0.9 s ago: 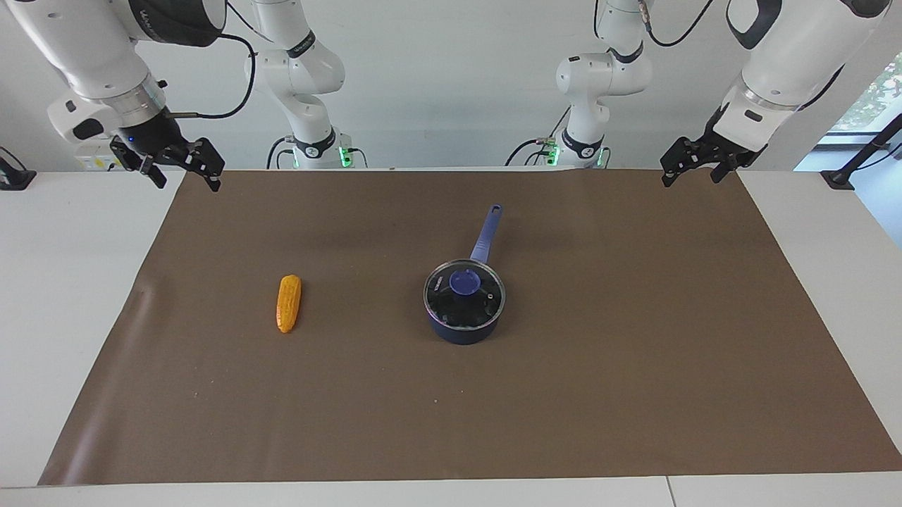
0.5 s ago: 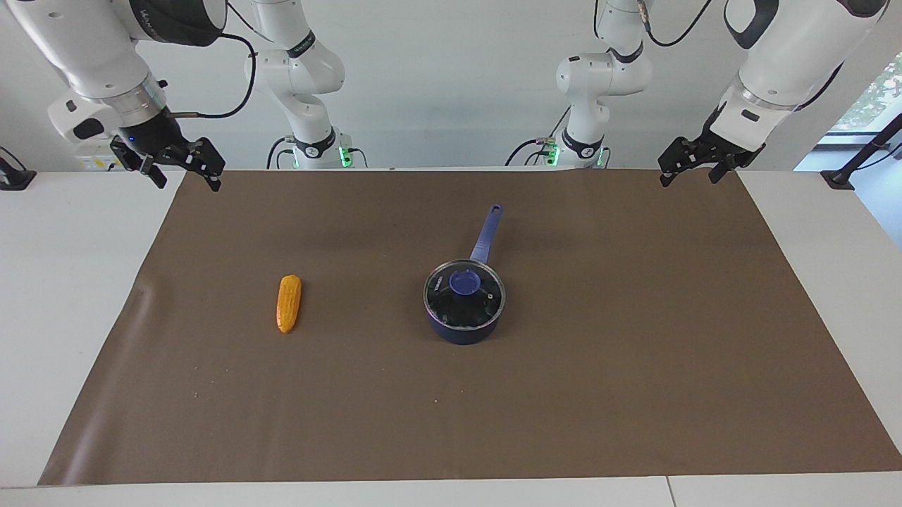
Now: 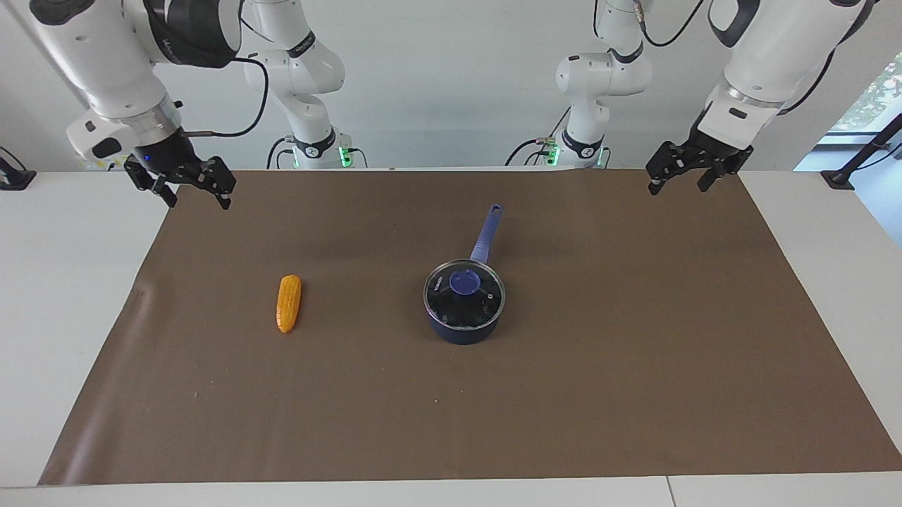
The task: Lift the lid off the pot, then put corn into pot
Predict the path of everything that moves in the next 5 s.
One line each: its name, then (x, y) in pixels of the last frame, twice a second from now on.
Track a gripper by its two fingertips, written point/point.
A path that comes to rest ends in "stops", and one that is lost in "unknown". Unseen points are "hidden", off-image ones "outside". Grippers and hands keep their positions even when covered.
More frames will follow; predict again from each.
yellow corn cob: (289, 303) (289, 303) (289, 303) (289, 303) (284, 300) (281, 274) (284, 269) (285, 269) (286, 269) (301, 271) (379, 270)
glass lid with blue knob: (464, 293) (464, 293) (464, 293) (464, 293) (464, 293) (464, 293) (464, 293) (464, 293) (466, 292) (486, 279) (605, 279)
robot's left gripper: (652, 192)/(698, 188) (498, 245)/(543, 244) (442, 282)/(485, 281) (439, 283)/(483, 283) (445, 290)/(488, 290) (444, 289)/(486, 288) (444, 289)/(484, 287) (448, 287)/(478, 285) (448, 286)/(478, 285) (450, 267)/(481, 266) (599, 268)/(630, 266)
robot's right gripper: (176, 205)/(226, 207) (231, 276)/(275, 275) (259, 298)/(299, 297) (269, 303)/(302, 302) (277, 297)/(293, 296) (274, 265)/(292, 263) (277, 261)/(295, 259) (277, 261)/(296, 259) (277, 261)/(296, 259) (281, 261)/(300, 259) (367, 264)/(385, 263)

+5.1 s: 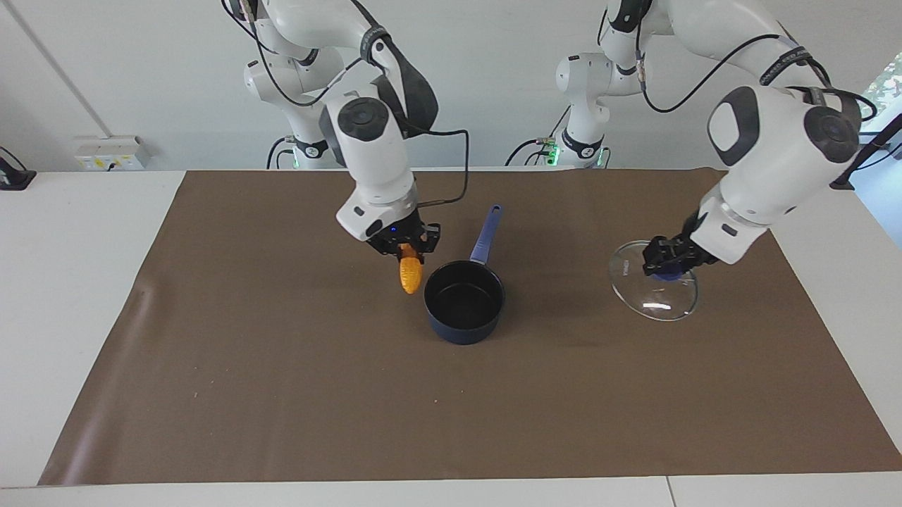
yellow corn cob: (410, 269) (461, 282) (463, 297) (461, 305) stops
glass lid with blue knob: (653, 280) (678, 291) (669, 296) (664, 298) stops
robot's left gripper: (643, 272)/(674, 270) (675, 284)/(703, 283) (660, 289)/(687, 289) (658, 292)/(685, 291) (655, 293)/(683, 292) (666, 284)/(706, 284) (665, 244)/(709, 246) (664, 198)/(709, 197) (670, 191)/(717, 188) (660, 193)/(707, 192) (664, 196)/(710, 194)
robot's right gripper: (399, 262)/(417, 262) (456, 278)/(472, 278) (453, 297)/(469, 297) (452, 301)/(469, 300) (409, 294)/(451, 295) (262, 221)/(315, 223) (196, 201)/(250, 201) (187, 182)/(240, 183) (186, 184)/(239, 185) (181, 187)/(232, 188) (178, 188)/(230, 190)

